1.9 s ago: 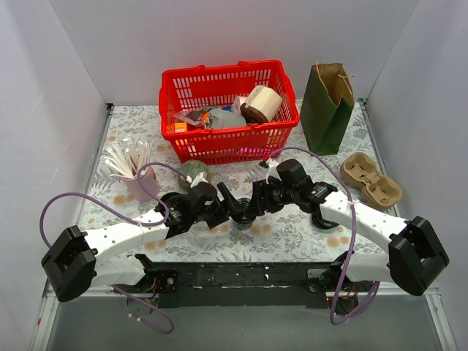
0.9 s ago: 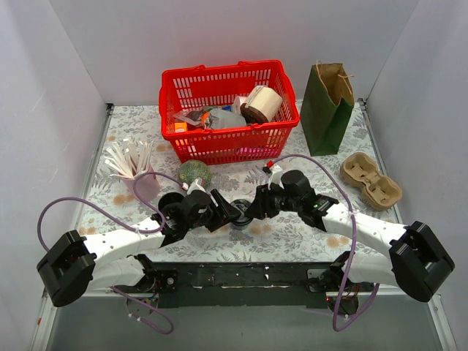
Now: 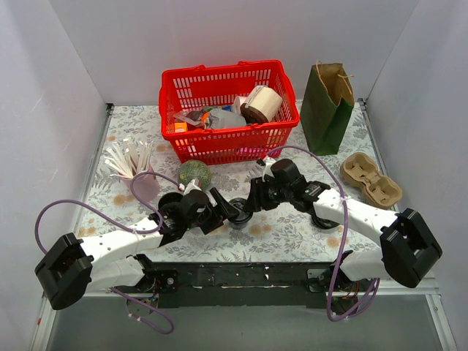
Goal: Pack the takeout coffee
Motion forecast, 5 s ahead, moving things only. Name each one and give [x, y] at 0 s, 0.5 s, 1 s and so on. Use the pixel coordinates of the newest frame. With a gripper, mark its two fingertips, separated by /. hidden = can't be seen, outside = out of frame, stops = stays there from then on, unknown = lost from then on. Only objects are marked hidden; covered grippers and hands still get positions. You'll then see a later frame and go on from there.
robot's left gripper: [222, 222]/[237, 211] [217, 216]/[236, 204] [216, 207]/[236, 197] [223, 208]/[240, 200] [224, 211]/[239, 204] [224, 216]/[237, 208] [221, 216]/[238, 207] [220, 195]/[240, 186] [216, 188]/[237, 181] [215, 192]/[236, 186] [211, 191]/[232, 184]
robot's right gripper: [244, 207]/[253, 205] [239, 201]/[254, 198] [243, 209]/[258, 209] [240, 209]/[251, 211] [240, 212]/[249, 214] [242, 213]/[245, 214] [239, 211]/[251, 212] [254, 164]/[276, 161] [313, 96]/[338, 91] [318, 96]/[335, 91] [326, 98]/[326, 98]

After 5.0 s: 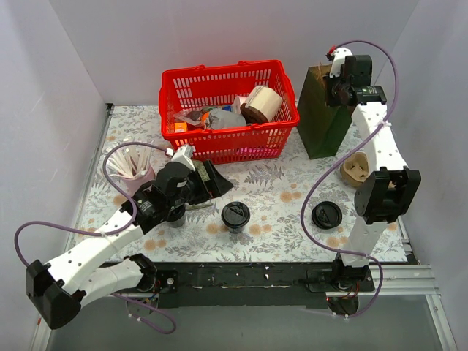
green paper bag: [325, 112] [344, 84] [312, 144] [286, 178] [265, 188] stops
robot's left gripper: [210, 191]/[232, 184] [204, 198]/[225, 189] [201, 200]/[222, 191] [199, 201]/[221, 192] [198, 201]/[220, 192] [197, 201]/[219, 192] [198, 199]/[219, 191] [204, 197]/[225, 190] [208, 195]/[229, 190] stops
robot's right gripper: [327, 98]/[327, 98] [360, 77]/[360, 77] [314, 141]/[314, 141] [281, 172]/[281, 172] [261, 189]/[261, 189] [254, 185]/[274, 177] [301, 155]/[332, 150] [340, 159]/[363, 161] [340, 163]/[354, 166] [346, 163]/[352, 164] [354, 160]/[354, 160]

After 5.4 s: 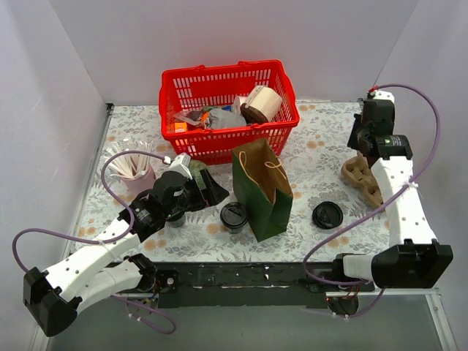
brown cardboard cup carrier: [369, 180] [344, 172] [319, 174] [318, 173] [318, 173] [318, 173] [318, 171] [318, 164] [313, 152] [287, 142] [262, 132]
robot's left gripper: [207, 198]/[228, 192] [206, 199]/[226, 192] [202, 201]/[223, 194] [200, 195]/[222, 189] [196, 190]/[220, 186] [190, 177]/[216, 177] [194, 173]/[219, 174] [195, 170]/[221, 171] [197, 172]/[222, 172] [198, 165]/[219, 162] [220, 156]/[239, 156]
robot's right gripper: [357, 140]/[357, 140] [318, 147]/[318, 147] [296, 141]/[313, 141] [315, 141]/[325, 118] [326, 171]/[321, 149] [322, 184]/[315, 166] [318, 180]/[313, 168] [318, 176]/[315, 167] [317, 148]/[317, 140] [300, 117]/[306, 107] [261, 122]/[266, 112]

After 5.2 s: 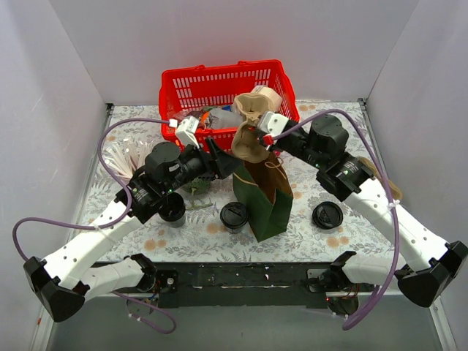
green paper bag: [263, 190] [266, 193] [269, 195] [271, 196] [272, 196] [273, 197] [274, 196] [273, 197] [268, 199] [268, 200] [274, 198]
brown cardboard cup carrier: [250, 127] [257, 144] [265, 160] [269, 170] [271, 174] [272, 180] [274, 187] [273, 194] [269, 198] hidden [273, 195]
robot's left gripper: [229, 161]/[242, 161] [231, 162]/[235, 162] [229, 162]/[231, 162] [229, 161]/[230, 160] [230, 161]/[231, 161] [229, 160]/[230, 160] [228, 159]/[229, 159] [230, 160]/[231, 160] [231, 163]/[232, 163] [232, 164]/[233, 164] [235, 158]/[236, 158]
robot's right gripper: [254, 125]/[259, 116] [265, 143]/[268, 134] [269, 166]/[270, 156] [270, 174]/[271, 164] [271, 182]/[273, 172] [269, 187]/[271, 182] [271, 192]/[273, 188] [270, 203]/[272, 199] [263, 205]/[265, 201] [265, 211]/[268, 205] [263, 197]/[279, 178]

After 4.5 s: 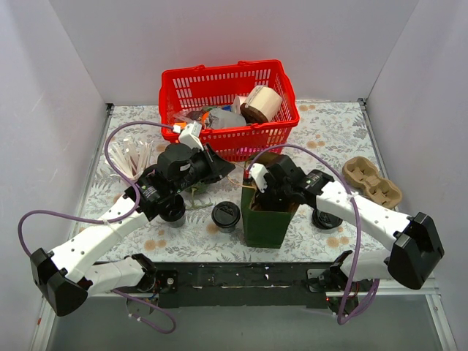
green paper bag: [268, 200] [274, 198] [278, 197] [279, 196] [280, 197] [281, 198] [282, 199] [284, 199] [287, 196] [288, 191] [288, 188]
robot's left gripper: [232, 164]/[233, 164] [235, 158]/[236, 158] [237, 160]/[238, 160] [237, 161]/[238, 160] [237, 160]/[238, 160] [235, 158]/[236, 158] [235, 158]/[236, 158] [236, 159]/[237, 159] [237, 157]/[238, 157] [249, 153]/[250, 153] [254, 149]/[255, 149]
robot's right gripper: [265, 211]/[269, 204] [263, 196]/[279, 177] [267, 172]/[291, 160] [264, 175]/[287, 166] [264, 189]/[285, 180] [268, 207]/[286, 197] [269, 213]/[287, 203] [268, 218]/[285, 210] [269, 217]/[287, 209] [272, 178]/[294, 169] [279, 148]/[305, 142]

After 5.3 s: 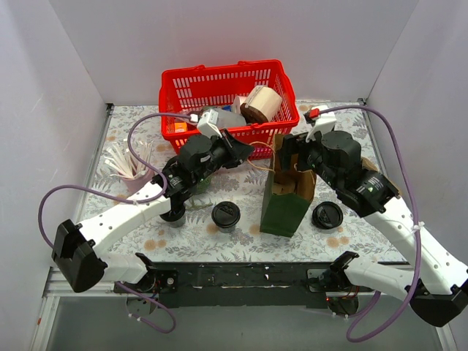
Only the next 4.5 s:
green paper bag: [288, 186] [285, 186] [286, 186] [283, 185] [279, 184] [275, 183] stops
robot's left gripper: [252, 147]/[253, 147] [247, 148]/[248, 148] [245, 153]/[246, 152] [246, 156]/[247, 155] [241, 163]/[253, 166] [222, 163]/[242, 165] [198, 179]/[223, 176] [190, 196]/[214, 186] [162, 208]/[183, 191] [163, 210]/[185, 194]
robot's right gripper: [277, 150]/[303, 143] [287, 151]/[314, 144] [293, 157]/[322, 153] [302, 169]/[308, 168] [300, 158]/[300, 158] [282, 153]/[283, 152] [280, 147]/[298, 133] [251, 183]/[260, 156] [203, 219]/[209, 194] [218, 213]/[229, 195]

